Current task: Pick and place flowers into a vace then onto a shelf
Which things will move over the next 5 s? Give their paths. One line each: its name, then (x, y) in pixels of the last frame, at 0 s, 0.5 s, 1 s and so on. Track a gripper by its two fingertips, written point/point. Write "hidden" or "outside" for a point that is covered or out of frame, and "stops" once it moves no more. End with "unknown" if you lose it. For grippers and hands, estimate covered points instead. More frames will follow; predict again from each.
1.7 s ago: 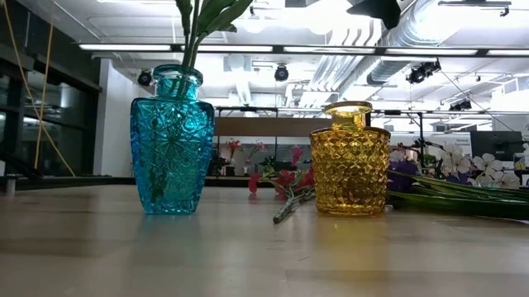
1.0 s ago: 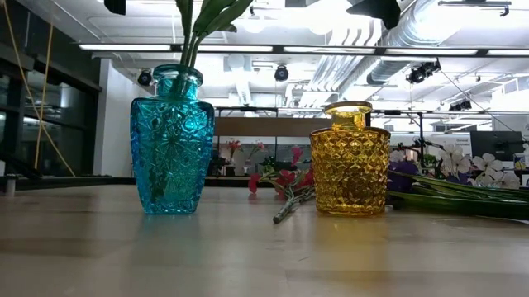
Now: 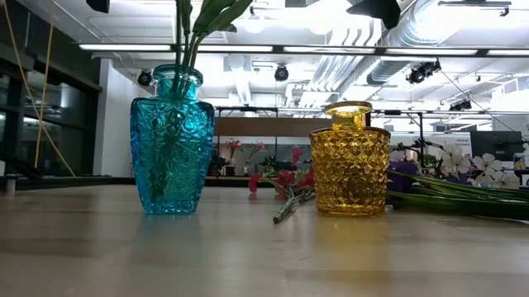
green leafy flower stem: (178, 58) (176, 59) (185, 68) (187, 72) stops
robot's right gripper: outside/(347, 12) outside/(347, 12) outside/(347, 11) (373, 10)/(371, 38) (420, 9)/(420, 46) (427, 37)/(441, 66) (437, 91)/(463, 105) (455, 111)/(485, 114) (469, 127)/(505, 126) (462, 174)/(505, 178) (451, 181)/(495, 183)

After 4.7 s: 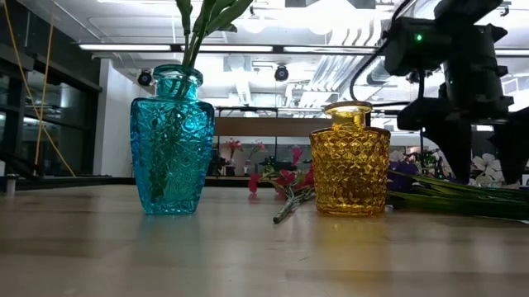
white flower bunch: (471, 172) (471, 172) (471, 173) (470, 174) (467, 175) (464, 176) (460, 169) (455, 150) (443, 127) (421, 68) hidden
robot's right gripper: (463, 181)/(509, 183) (445, 181)/(488, 183) (455, 182)/(499, 182) (461, 190)/(506, 187) (454, 202)/(494, 199) (458, 199)/(472, 198) (460, 189)/(463, 188) (464, 159)/(466, 159) (454, 135)/(455, 135) (422, 74)/(422, 74) outside

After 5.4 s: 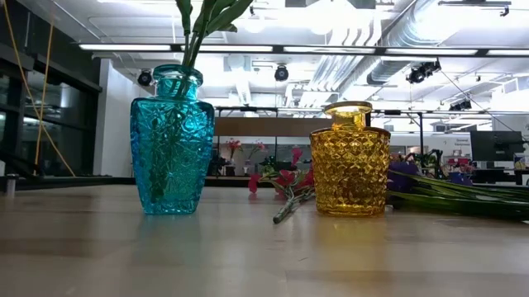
white flower bunch: hidden hidden (385, 7) (374, 15) (356, 23) (353, 32) (349, 41) (347, 48) (346, 51) (345, 53) (345, 78)
robot's right gripper: outside outside outside outside outside (353, 3)/(353, 4) (345, 22)/(345, 23) (342, 27)/(342, 30) (340, 21)/(340, 25) (340, 18)/(340, 25) (344, 11)/(344, 34)

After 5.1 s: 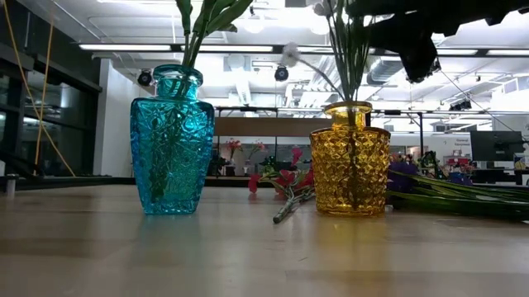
robot's right gripper: (349, 14)/(348, 35) (402, 8)/(394, 33) (507, 12)/(499, 50) (506, 32)/(506, 65) outside (494, 79)/(500, 104) (497, 133)/(504, 154) (499, 175)/(508, 191) (498, 205)/(512, 217) (474, 206)/(488, 216) (495, 219)/(501, 221)

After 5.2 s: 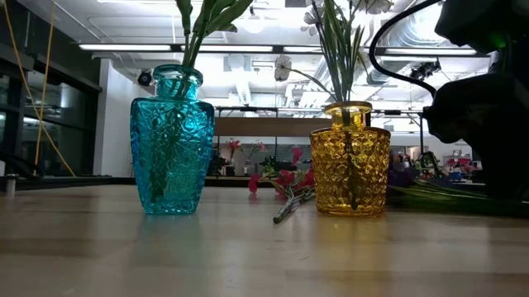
purple flower bunch with long leaves: (455, 196) (458, 185) (461, 174) (458, 157) (447, 120) (438, 63) (393, 4) hidden hidden hidden (425, 7)
robot's right gripper: (499, 220)/(500, 221) (509, 221)/(509, 221) outside (498, 157)/(498, 157) (468, 125)/(468, 125) (431, 69)/(431, 69) outside outside outside outside outside

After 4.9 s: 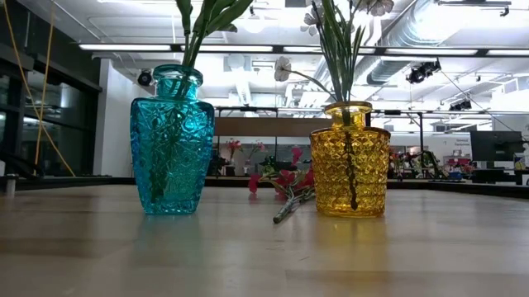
purple flower bunch with long leaves: hidden (396, 17) (360, 29) (355, 35) (350, 42) (348, 51) (346, 58) (344, 66) (342, 71) stops
robot's right gripper: outside outside outside outside outside (345, 3)/(345, 4) outside/(346, 4) outside/(347, 3) outside outside outside

